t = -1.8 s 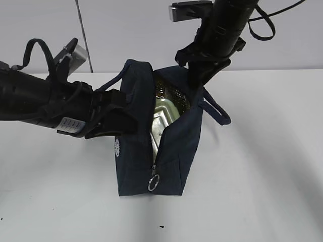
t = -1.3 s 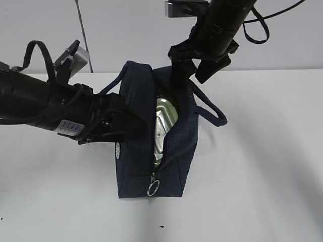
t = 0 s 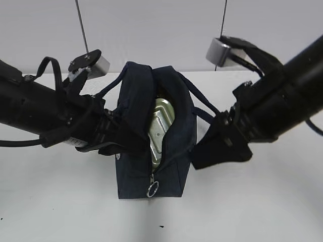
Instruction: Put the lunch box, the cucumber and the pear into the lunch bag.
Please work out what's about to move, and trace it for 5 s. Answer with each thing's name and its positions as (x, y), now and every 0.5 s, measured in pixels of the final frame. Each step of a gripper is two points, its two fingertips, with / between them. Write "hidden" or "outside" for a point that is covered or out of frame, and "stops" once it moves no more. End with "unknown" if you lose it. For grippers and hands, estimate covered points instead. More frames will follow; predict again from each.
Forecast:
robot's left gripper: (137, 146)/(145, 147) (140, 146)/(140, 146) (140, 145)/(140, 145) (139, 146)/(142, 147) (128, 151)/(138, 157) (128, 142)/(138, 147) (132, 144)/(133, 144) (133, 143)/(133, 144) (135, 140)/(135, 141) (137, 137)/(138, 137) (137, 138)/(138, 138)
robot's right gripper: (193, 157)/(208, 145) (183, 205)/(194, 185) (171, 190)/(184, 176) (174, 199)/(186, 185) (179, 218)/(188, 196) (175, 205)/(185, 183) (172, 222)/(179, 199) (166, 221)/(173, 199) (155, 211)/(162, 193) (149, 202)/(156, 185) (150, 201)/(158, 185)

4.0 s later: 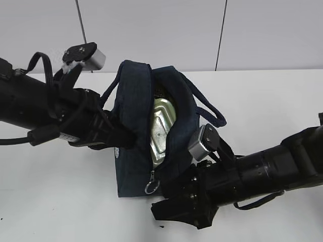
robot's right gripper: (155, 211)/(162, 193) (149, 202)/(156, 185) (150, 201)/(158, 185) (154, 196)/(162, 181) (152, 188)/(159, 175) (144, 196)/(152, 182) (148, 191)/(152, 183) (150, 190)/(154, 182) (152, 189)/(154, 184) (150, 189)/(153, 184) (149, 187)/(152, 181)

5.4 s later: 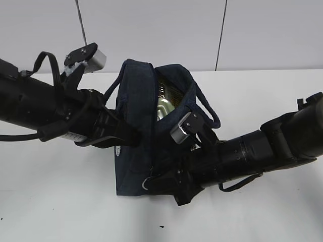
robot's left gripper: (140, 140)/(140, 140) (140, 139)/(140, 139) (129, 140)/(136, 142) (123, 140)/(138, 145) (121, 139)/(139, 145) (122, 140)/(140, 146) (123, 143)/(141, 150) (124, 144)/(140, 150) (128, 140)/(134, 142) (130, 142)/(131, 142) (128, 144)/(129, 144)
robot's right gripper: (148, 187)/(152, 181) (150, 185)/(150, 185) (151, 188)/(151, 188) (152, 178)/(152, 178) (155, 163)/(156, 163) (157, 145)/(157, 145) (155, 121)/(155, 121) (151, 108)/(152, 108) (150, 103)/(150, 103) (153, 96)/(153, 96) (152, 81)/(152, 80)

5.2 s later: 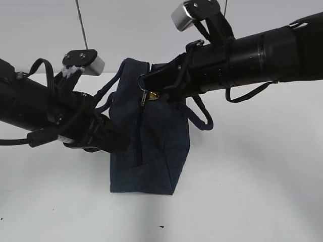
navy lunch bag: (149, 127) (147, 129) (148, 132) (148, 136) (148, 140) (148, 143) stops
robot's left gripper: (127, 145)/(128, 145) (124, 148)/(124, 148) (125, 151)/(125, 152) (125, 166)/(126, 166) (126, 173)/(126, 174) (123, 169)/(130, 173) (101, 113)/(116, 114) (118, 71)/(135, 67) (117, 74)/(133, 69) (124, 79)/(131, 77) (132, 78)/(133, 78)
robot's right gripper: (150, 80)/(150, 80) (147, 76)/(147, 76) (166, 59)/(166, 59) (162, 45)/(162, 45) (159, 54)/(160, 54) (157, 58)/(157, 58) (157, 58)/(157, 58) (156, 58)/(157, 58) (156, 58)/(156, 58) (155, 58)/(155, 58) (155, 60)/(155, 60)

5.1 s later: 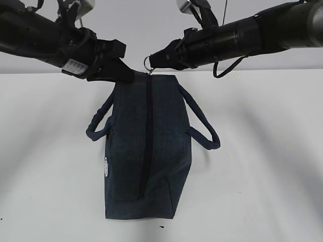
navy lunch bag: (148, 145) (145, 137) (139, 130) (139, 131) (138, 135) (135, 137) stops
robot's left gripper: (132, 78)/(133, 78) (135, 74)/(136, 73) (139, 60)/(139, 60) (142, 60)/(142, 59) (146, 70)/(147, 70) (135, 68)/(148, 66) (109, 50)/(124, 53) (69, 47)/(86, 52) (19, 42)/(40, 45) outside outside
robot's right gripper: (155, 63)/(155, 63) (156, 61)/(156, 61) (164, 66)/(164, 66) (167, 75)/(168, 75) (175, 77)/(175, 77) (174, 67)/(185, 65) (205, 61)/(219, 57) (244, 48)/(262, 44) (278, 34)/(302, 31) outside outside

